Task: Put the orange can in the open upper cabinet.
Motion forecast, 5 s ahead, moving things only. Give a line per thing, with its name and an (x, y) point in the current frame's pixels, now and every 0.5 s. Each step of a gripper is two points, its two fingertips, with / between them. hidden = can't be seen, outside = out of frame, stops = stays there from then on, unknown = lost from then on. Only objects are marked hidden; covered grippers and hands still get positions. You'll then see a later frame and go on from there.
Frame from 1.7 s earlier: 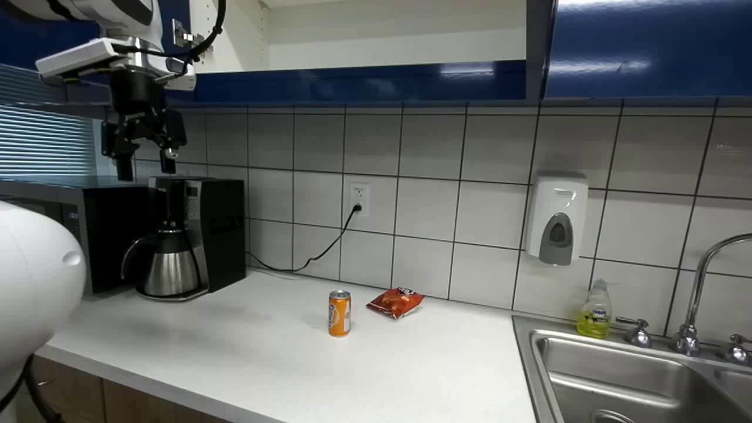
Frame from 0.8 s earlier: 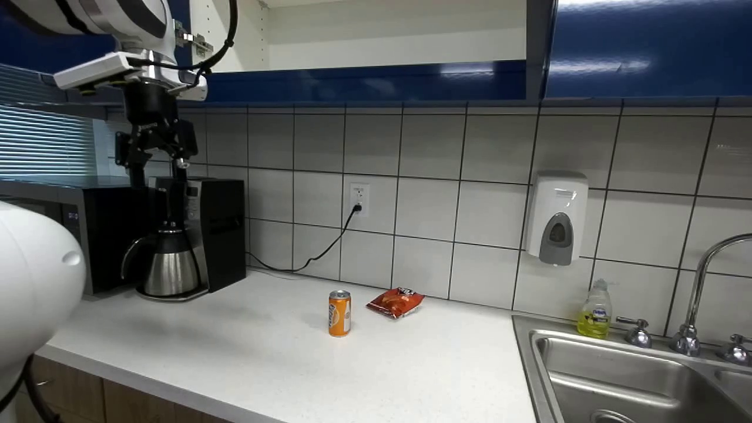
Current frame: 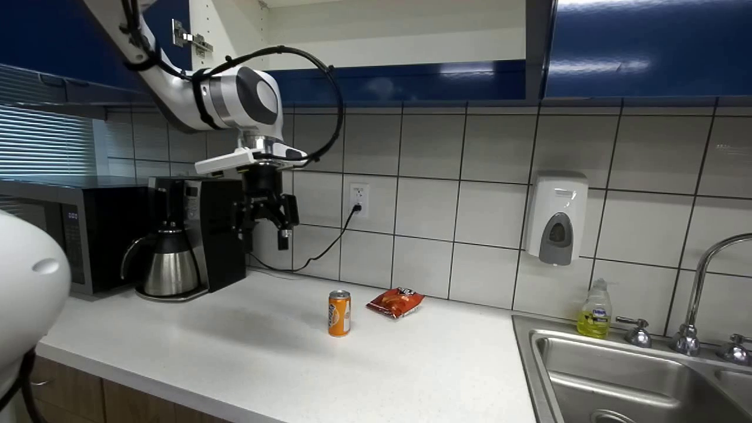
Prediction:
gripper: (285, 250)/(250, 252) (311, 266)/(277, 266) (323, 301)/(289, 300) (325, 330)/(291, 327) (336, 334)/(303, 332) (336, 325)/(305, 323) (338, 317)/(308, 315) (344, 317)/(314, 315) (347, 315)/(318, 313) stops

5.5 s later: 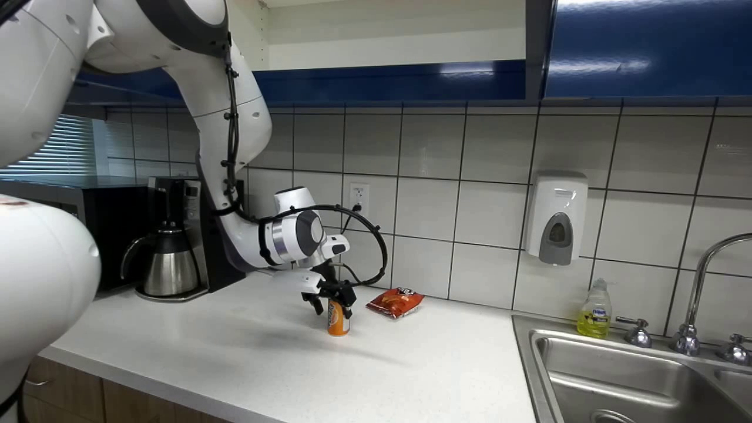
orange soda can: (340, 313) (340, 313) (340, 313) (340, 313) (340, 312) (340, 312) (341, 310) (340, 309) (327, 297) (314, 263) (297, 246)
gripper: (349, 315)/(321, 313) (348, 318)/(320, 315) (349, 318)/(323, 313) (348, 317)/(322, 312) (348, 318)/(323, 313) (351, 317)/(326, 311) (349, 317)/(333, 313) (349, 317)/(332, 313) (336, 300)/(319, 299) (324, 267)/(306, 268) (308, 247)/(290, 247)

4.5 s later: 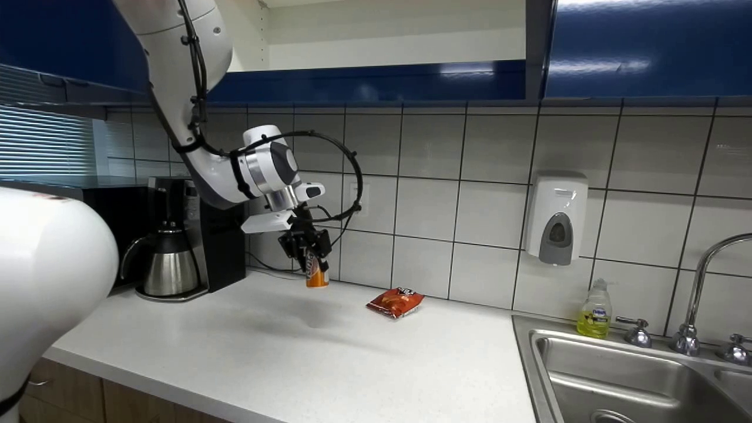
orange soda can: (315, 264) (298, 247) (281, 228) (269, 207) (259, 186) (248, 164) (238, 124) (231, 92) (233, 70) (238, 58) (243, 50)
gripper: (325, 269)/(307, 270) (309, 248)/(291, 248) (291, 233)/(273, 232) (279, 209)/(260, 209) (269, 188)/(250, 189) (257, 166)/(239, 168) (248, 124)/(228, 128) (242, 89)/(222, 93) (243, 68)/(223, 72) (248, 55)/(229, 59) (254, 50)/(235, 54)

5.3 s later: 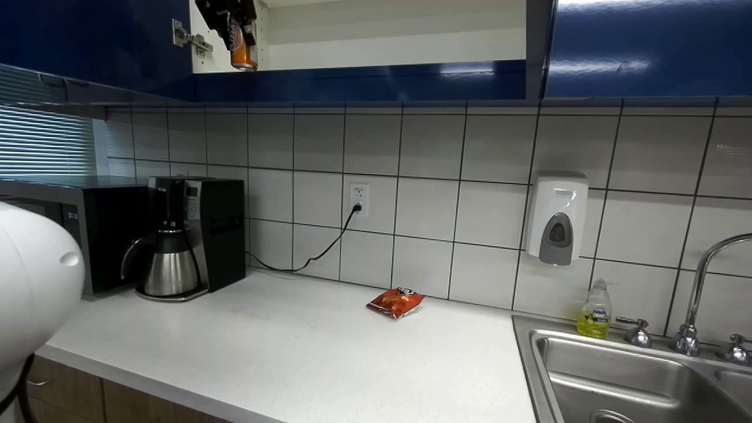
orange soda can: (242, 45) (242, 36) (248, 34) (257, 39) (266, 45) (273, 47) (277, 48) stops
gripper: (253, 45)/(234, 49) (252, 36)/(234, 40) (257, 33)/(239, 38) (267, 38)/(249, 43) (276, 46)/(260, 51) (283, 50)/(267, 54) (287, 51)/(271, 55) (290, 52)/(274, 56) (293, 51)/(269, 57) (292, 47)/(268, 53) (289, 36)/(265, 43)

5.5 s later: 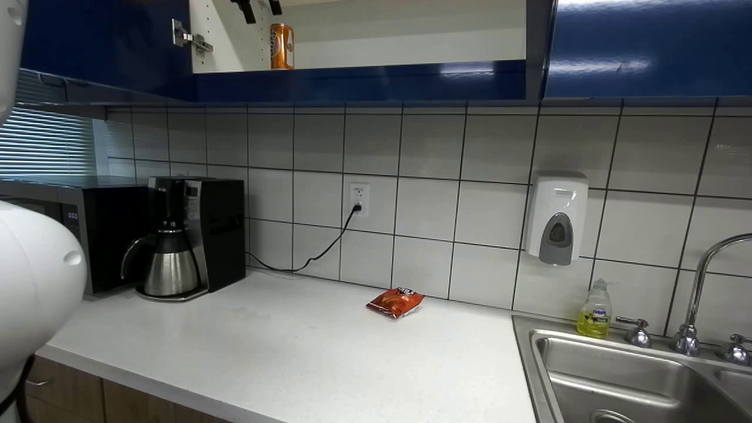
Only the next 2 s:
gripper: (279, 15)/(254, 24) outside/(232, 7) outside (226, 14)/(197, 27) (226, 76)/(195, 87)

